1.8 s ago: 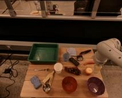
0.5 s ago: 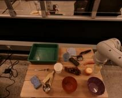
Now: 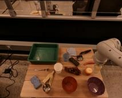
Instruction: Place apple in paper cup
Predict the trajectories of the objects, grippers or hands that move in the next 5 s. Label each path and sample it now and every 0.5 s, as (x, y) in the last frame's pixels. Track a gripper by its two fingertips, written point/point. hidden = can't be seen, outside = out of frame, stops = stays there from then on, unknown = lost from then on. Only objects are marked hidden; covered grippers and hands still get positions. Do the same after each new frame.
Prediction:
robot's right gripper: (95, 72)/(92, 58) (95, 72)/(92, 58) (95, 72)/(92, 58) (95, 72)/(92, 58) (95, 72)/(92, 58) (95, 72)/(92, 58) (96, 72)/(92, 58) (95, 71)/(93, 57) (95, 70)/(93, 57) (95, 71)/(92, 58) (93, 71)/(91, 59)

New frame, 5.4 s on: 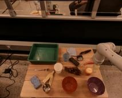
robot's right gripper: (94, 72)/(91, 60) (94, 72)/(91, 61) (94, 72)/(91, 61) (95, 75)/(92, 63) (93, 77)/(90, 65) (89, 75)/(85, 64) (90, 74)/(86, 63) (90, 76)/(87, 65) (89, 75)/(87, 69) (89, 72)/(89, 71) (90, 70)/(89, 69)

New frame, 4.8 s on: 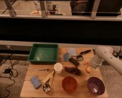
red-yellow apple: (89, 70) (86, 73) (83, 76) (81, 77) (79, 78) (77, 79) (66, 78) (59, 71) (59, 71) (52, 72) (50, 71)
robot's right gripper: (89, 70)/(89, 70) (89, 70)/(89, 69) (83, 76)/(82, 75) (77, 79)/(77, 79) (77, 80)/(77, 79) (77, 80)/(76, 79) (66, 79)/(65, 79) (59, 73)/(58, 72) (59, 73)/(58, 72) (52, 74)/(51, 73) (50, 72)/(49, 72)

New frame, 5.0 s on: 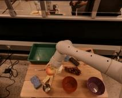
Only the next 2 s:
red-yellow apple: (50, 71) (51, 69) (51, 67) (52, 65) (54, 64)
robot's right gripper: (50, 72)/(49, 72) (51, 70)/(50, 70) (51, 68)/(50, 68) (52, 66)/(51, 66) (54, 65)/(54, 65)

